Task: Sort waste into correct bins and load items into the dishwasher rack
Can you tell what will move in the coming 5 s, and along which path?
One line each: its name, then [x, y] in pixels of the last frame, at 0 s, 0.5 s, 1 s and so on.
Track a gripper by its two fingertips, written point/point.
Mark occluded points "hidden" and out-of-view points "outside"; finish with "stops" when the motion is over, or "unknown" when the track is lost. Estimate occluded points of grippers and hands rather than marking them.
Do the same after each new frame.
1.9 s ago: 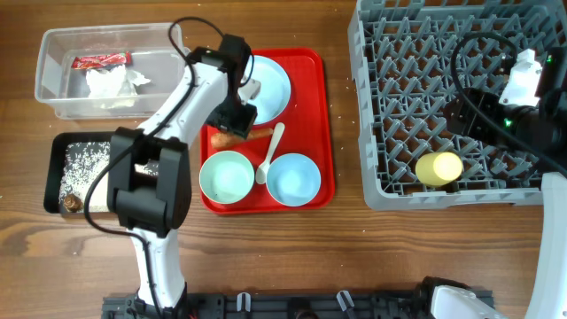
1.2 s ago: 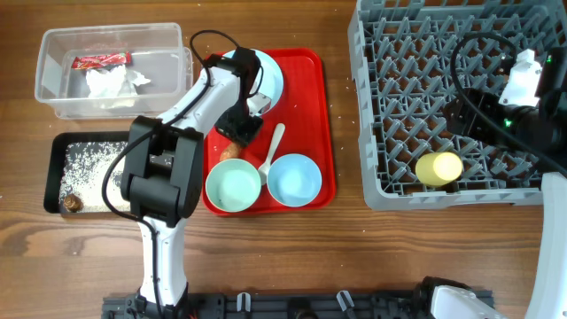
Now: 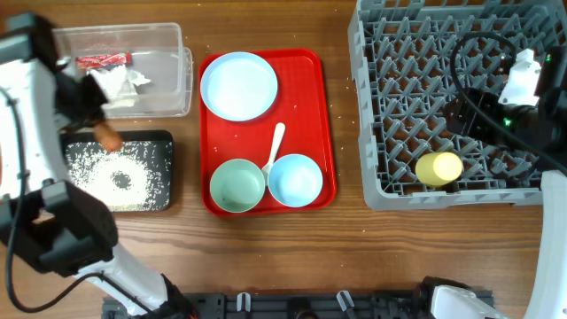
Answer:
orange carrot: [96, 126] [107, 170] stops
light blue plate: [239, 86] [239, 86] [239, 86] [239, 86] [239, 86] [241, 88] [262, 101] [282, 64] [376, 23] [501, 31] [502, 36]
robot's left gripper: [98, 124]/[105, 120] [99, 174]/[108, 162] [93, 159]/[108, 139] [107, 122]/[133, 103] [105, 140]/[134, 120] [99, 143]/[131, 121] [101, 143]/[134, 121] [101, 143]/[134, 120] [100, 140]/[133, 117] [102, 137]/[135, 113] [102, 134]/[135, 110]
robot's right gripper: [445, 110]/[485, 122] [445, 109]/[486, 122] [440, 93]/[479, 105] [260, 59]/[302, 53] [253, 94]/[282, 95] [263, 105]/[284, 107] [298, 109]/[301, 109] [312, 70]/[312, 70] [433, 17]/[433, 17] [557, 21]/[558, 21] [550, 24]/[550, 23]

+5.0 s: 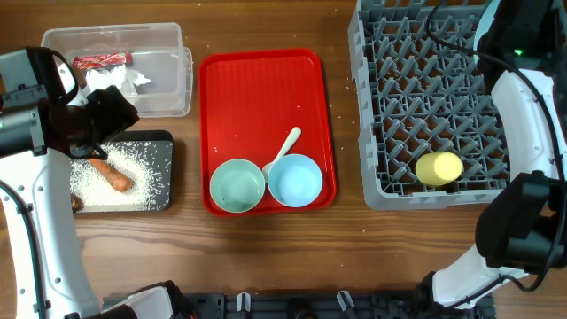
light blue plate: [502, 36] [487, 60] stops
light blue bowl: [294, 180] [294, 180] [294, 180] [294, 180] [294, 180] [337, 89] [398, 30] [415, 29] [398, 50] [386, 67] [384, 71]
robot's left gripper: [102, 134]/[135, 110] [99, 132]/[136, 106] [97, 131]/[139, 103] [131, 126]/[174, 105] stops
robot's right gripper: [550, 24]/[550, 23] [502, 39]/[558, 33] [392, 44]/[434, 45] [302, 155]/[332, 150] [318, 179]/[324, 178] [332, 132]/[332, 132] [450, 6]/[450, 6] [425, 27]/[426, 27] [388, 54]/[405, 36] [360, 52]/[383, 29] [259, 142]/[278, 133]

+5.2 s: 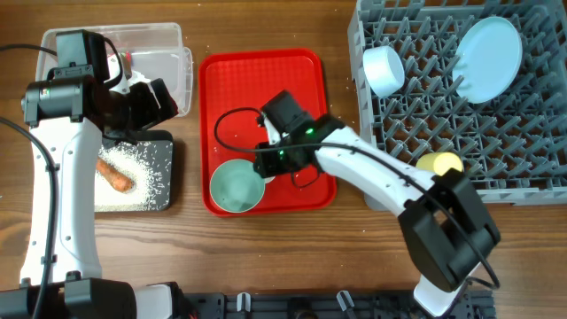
mint green bowl: [237, 185] [234, 181] [358, 98] [451, 65] [460, 89] [456, 93] [457, 96] [444, 102] [420, 122] [415, 127] [413, 129]
robot's right gripper: [256, 168]/[270, 165] [259, 177]/[260, 177] [345, 92]/[345, 92] [492, 70]/[492, 70] [460, 82]/[461, 82] [457, 83]/[457, 83] [465, 83]/[466, 83] [442, 89]/[443, 88] [399, 112]/[422, 74] [327, 74]/[379, 52] [259, 135]/[290, 140]

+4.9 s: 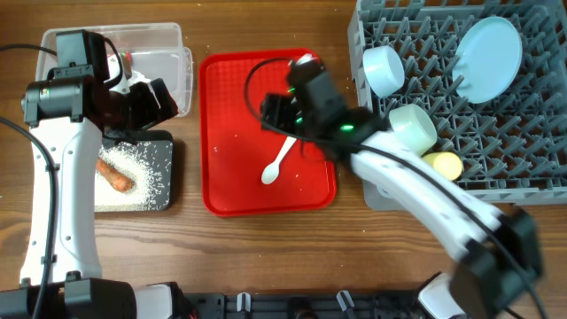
white plastic spoon: [281, 155] [281, 155] [283, 156] hidden hidden hidden [448, 93] stops
robot's right gripper: [261, 110]/[295, 113] [274, 154]/[292, 158] [281, 157]/[282, 157] [308, 108]/[309, 108] [412, 97]/[414, 96] [474, 74]/[476, 74] [440, 82]/[475, 72] [428, 130]/[492, 104] [425, 160]/[492, 130] [391, 169]/[439, 153] [387, 173]/[434, 158]

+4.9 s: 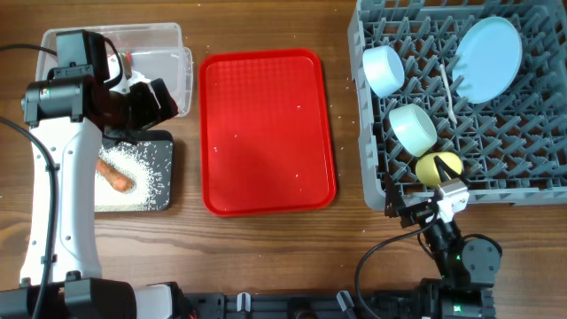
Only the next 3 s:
robot's left gripper: [133, 128]/[176, 107] [132, 127]/[175, 106] [138, 148]/[186, 145] [154, 167]/[197, 167] stops

